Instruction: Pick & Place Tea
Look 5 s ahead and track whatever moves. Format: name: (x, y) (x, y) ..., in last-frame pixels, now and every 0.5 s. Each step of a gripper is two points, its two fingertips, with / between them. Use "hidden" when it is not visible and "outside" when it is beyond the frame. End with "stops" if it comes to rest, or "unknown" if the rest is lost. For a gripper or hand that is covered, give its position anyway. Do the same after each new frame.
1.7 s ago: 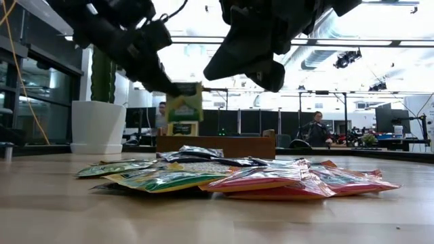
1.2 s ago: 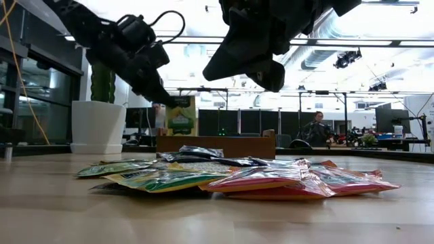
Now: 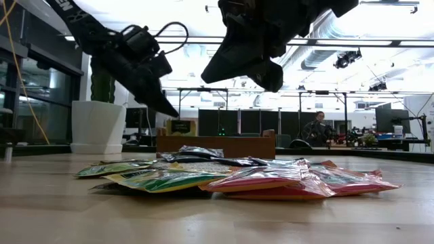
green and yellow tea packet: (165, 180) (165, 180) (165, 180) (165, 180) (165, 180) (165, 180) (165, 180) (165, 180) (168, 174) (165, 171) (162, 169)
dark foil tea packet: (149, 188) (149, 188) (149, 188) (149, 188) (149, 188) (149, 188) (149, 188) (149, 188) (144, 180) (142, 177) (139, 175)
robot's left gripper: (178, 114)/(176, 112) (153, 95)/(153, 94) (123, 106)/(123, 106) (113, 107)/(113, 107) (110, 112)/(110, 112) (94, 112)/(94, 112) (97, 110)/(97, 110) (118, 120)/(118, 120) (123, 124)/(123, 124) (120, 131)/(110, 113) (123, 134)/(113, 110)
robot's right gripper: (204, 80)/(204, 80) (202, 80)/(202, 80) (176, 61)/(177, 61) (159, 91)/(159, 91) (150, 96)/(150, 96) (179, 119)/(179, 119) (188, 116)/(188, 116) (188, 152)/(188, 152) (216, 201)/(216, 201) (201, 193)/(201, 193) (192, 187)/(192, 187)

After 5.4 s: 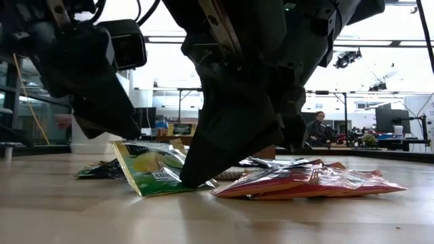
green and yellow tea packet: (161, 169) (159, 168) (156, 167) (139, 168) (136, 163) (136, 153) (143, 147) (154, 107) (164, 86) (171, 97) (174, 114)
wooden tea box: (216, 146) (216, 146) (216, 146) (216, 146) (216, 146) (216, 146) (216, 146) (216, 146) (216, 146) (215, 146) (206, 146)
dark foil tea packet: (139, 175) (138, 174) (136, 174) (132, 175) stops
robot's left gripper: (133, 136)/(126, 113) (124, 147)/(117, 123) (125, 144)/(118, 119) (114, 173)/(108, 152) (111, 164)/(110, 162) (113, 148)/(113, 148) (116, 139)/(116, 139) (138, 95)/(138, 95) (156, 74)/(156, 74) (163, 91)/(163, 91) (167, 109)/(167, 109)
robot's right gripper: (190, 185)/(190, 185) (187, 183)/(187, 183) (182, 179)/(182, 179) (168, 169)/(168, 169) (168, 170)/(168, 170) (169, 170)/(169, 170) (150, 140)/(150, 140) (236, 76)/(236, 76) (268, 86)/(268, 86) (253, 90)/(253, 90) (250, 92)/(250, 92)

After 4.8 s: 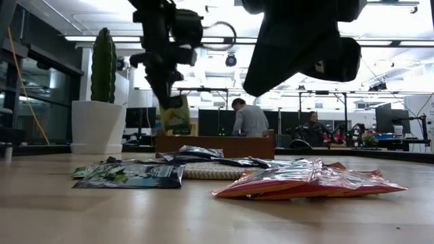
green and yellow tea packet: (182, 138) (167, 138) stops
green and yellow tea packet: (175, 114) (174, 115) (167, 117) (164, 121) (161, 126) (162, 133) (163, 139) stops
wooden tea box: (215, 146) (196, 146) stops
robot's left gripper: (164, 107)/(164, 107) (165, 109)/(165, 109) (159, 110)/(159, 110) (156, 109)/(156, 109) (156, 111)/(154, 110) (155, 111)/(152, 110) (126, 109)/(126, 109) (104, 142)/(104, 142) (108, 145)/(107, 145) (118, 143)/(94, 146) (118, 156)/(80, 161)
robot's right gripper: (250, 92)/(250, 92) (247, 92)/(247, 92) (241, 94)/(241, 94) (239, 94)/(239, 94) (239, 94)/(239, 94) (226, 86)/(226, 86) (188, 80)/(188, 80) (162, 69)/(162, 69) (157, 64)/(157, 64) (158, 61)/(158, 61) (168, 66)/(168, 66)

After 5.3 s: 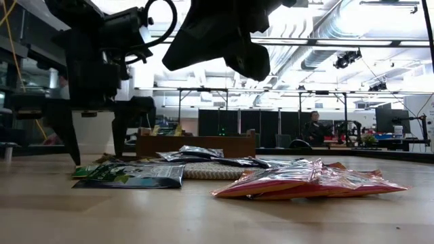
green and yellow tea packet: (122, 161) (126, 161) (129, 161) (129, 161) (130, 162) (130, 161) (129, 159) (135, 150) (153, 123) (173, 75) (177, 48)
dark foil tea packet: (129, 175) (129, 175) (129, 175) (128, 177) (127, 178) (127, 179) (122, 181) (119, 183) stops
robot's left gripper: (119, 163)/(80, 169) (120, 167)/(82, 172) (125, 154)/(88, 156) (141, 150)/(107, 155) (133, 173)/(96, 177) (132, 175)/(95, 179) (119, 181)/(109, 183) (111, 169)/(109, 169) (152, 127)/(151, 127) (171, 74)/(172, 74) (179, 50)/(180, 50)
robot's right gripper: (167, 65)/(167, 65) (170, 67)/(170, 67) (173, 70)/(173, 70) (176, 73)/(176, 73) (177, 72)/(177, 72) (179, 71)/(179, 71) (205, 81)/(205, 81) (209, 83)/(209, 83) (202, 60)/(202, 60) (216, 29)/(216, 29) outside/(188, 2)

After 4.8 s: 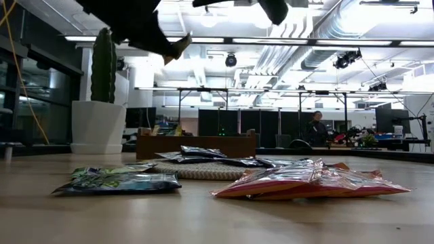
green and yellow tea packet: (176, 49) (178, 46) (180, 43) (182, 41) (183, 41) (184, 41) (185, 40) (189, 31) (193, 23) (197, 14) (199, 8)
robot's left gripper: (176, 54)/(177, 54) (179, 50)/(179, 50) (181, 46)/(182, 46) (182, 46)/(183, 46) (182, 46)/(183, 46) (183, 46)/(183, 46) (186, 39)/(186, 39) (186, 40)/(186, 40) (196, 23)/(196, 23) (196, 22)/(197, 22) (200, 11)/(201, 11)
robot's right gripper: outside/(194, 5) outside/(191, 17) (175, 15)/(187, 28) (180, 21)/(183, 25) (190, 25)/(191, 25) (189, 25)/(189, 26) (179, 28)/(187, 38) (195, 6)/(204, 18) outside/(218, 12) outside/(213, 10) outside/(210, 8)

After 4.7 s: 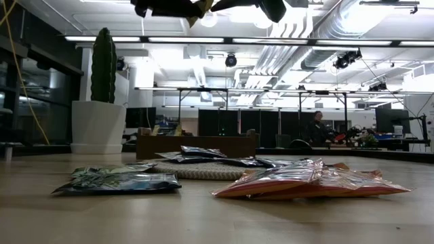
green and yellow tea packet: (199, 10) (200, 7) (203, 13) (211, 14) (217, 19) (215, 20) (214, 20) (214, 22) (215, 23) (216, 27) (215, 45)
robot's left gripper: (200, 14)/(200, 13) (200, 11)/(201, 11) (187, 32)/(188, 35) (187, 39)/(179, 37) (202, 7)/outside (214, 19)/(210, 8) (218, 12)/(214, 1) (218, 2)/outside (221, 8)/(219, 4) (220, 8)/(220, 8) (218, 17)/(218, 17)
robot's right gripper: outside/(212, 11) (205, 1)/(206, 3) (210, 9)/(210, 10) (210, 4)/(210, 4) (219, 18)/(219, 18) (215, 17)/(215, 17) (214, 15)/(214, 15) (213, 15)/(213, 15) (214, 18)/(214, 18) (213, 19)/(213, 20) (227, 11)/(227, 30)

